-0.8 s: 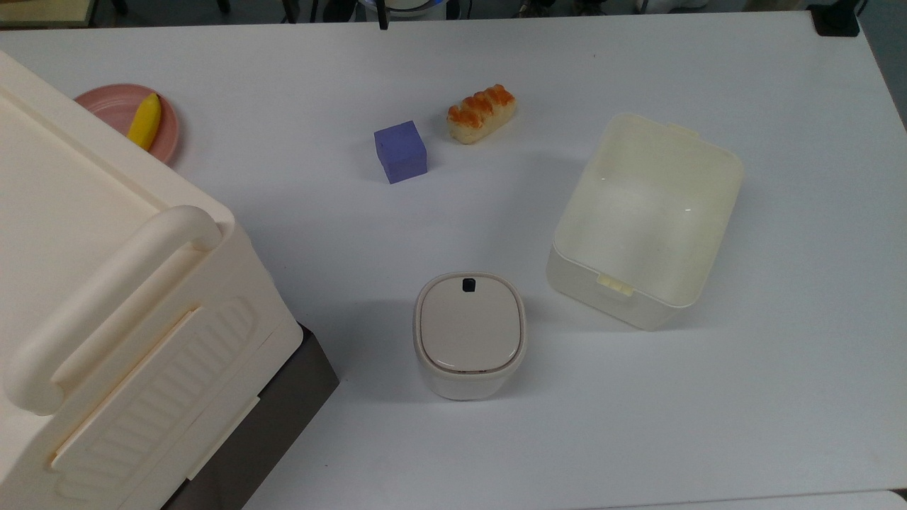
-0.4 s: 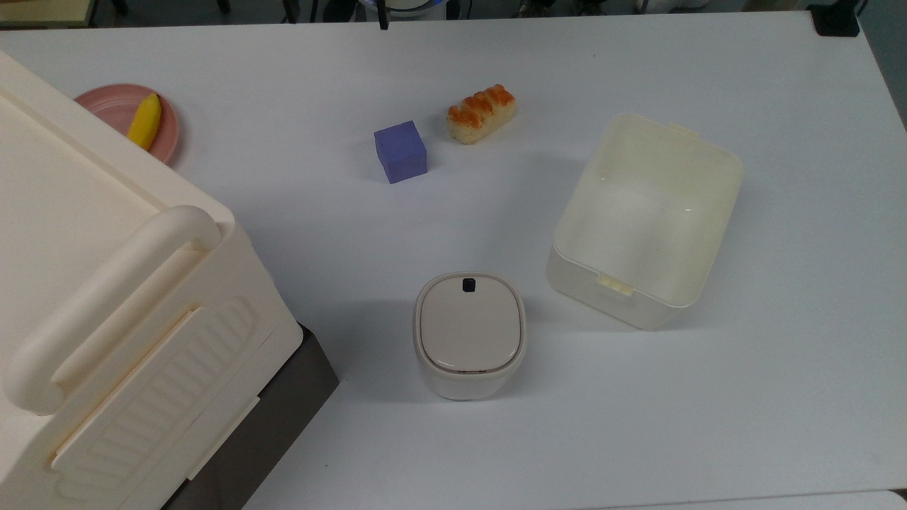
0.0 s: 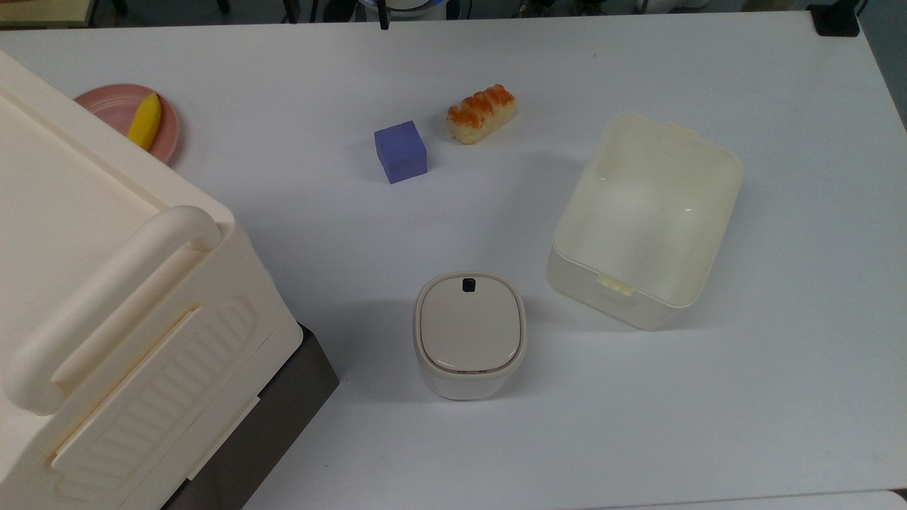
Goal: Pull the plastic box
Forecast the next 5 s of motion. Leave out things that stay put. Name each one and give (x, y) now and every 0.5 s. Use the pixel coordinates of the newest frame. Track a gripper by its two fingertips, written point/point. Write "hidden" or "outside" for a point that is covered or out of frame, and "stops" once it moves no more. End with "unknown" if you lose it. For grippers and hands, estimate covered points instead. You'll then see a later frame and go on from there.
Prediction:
translucent plastic box: (645, 222) (645, 222) (645, 222) (645, 222) (645, 222) (645, 222) (645, 222) (645, 222) (645, 222) (645, 222) (626, 215)
gripper: (301, 20)/(383, 24) (301, 20)/(383, 24) (310, 23)/(392, 27) (339, 45)/(418, 33) (463, 123)/(517, 83) (526, 138)/(548, 86) (601, 187)/(611, 137) (603, 200)/(624, 154) (593, 215)/(617, 170) (583, 218)/(607, 173) (559, 205)/(583, 162)

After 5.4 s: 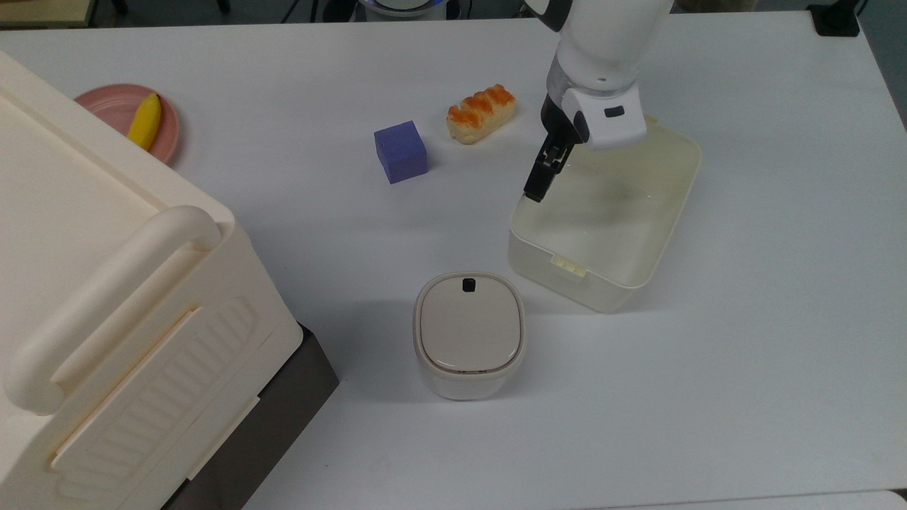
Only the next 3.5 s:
translucent plastic box: (604, 207) (574, 196) (556, 191) stops
gripper: (537, 198)/(561, 155) (507, 188)/(531, 145) (488, 185)/(514, 142) (513, 174)/(550, 135) (453, 126)/(522, 111) (328, 32)/(407, 47) (312, 39)/(390, 45) (330, 43)/(408, 47)

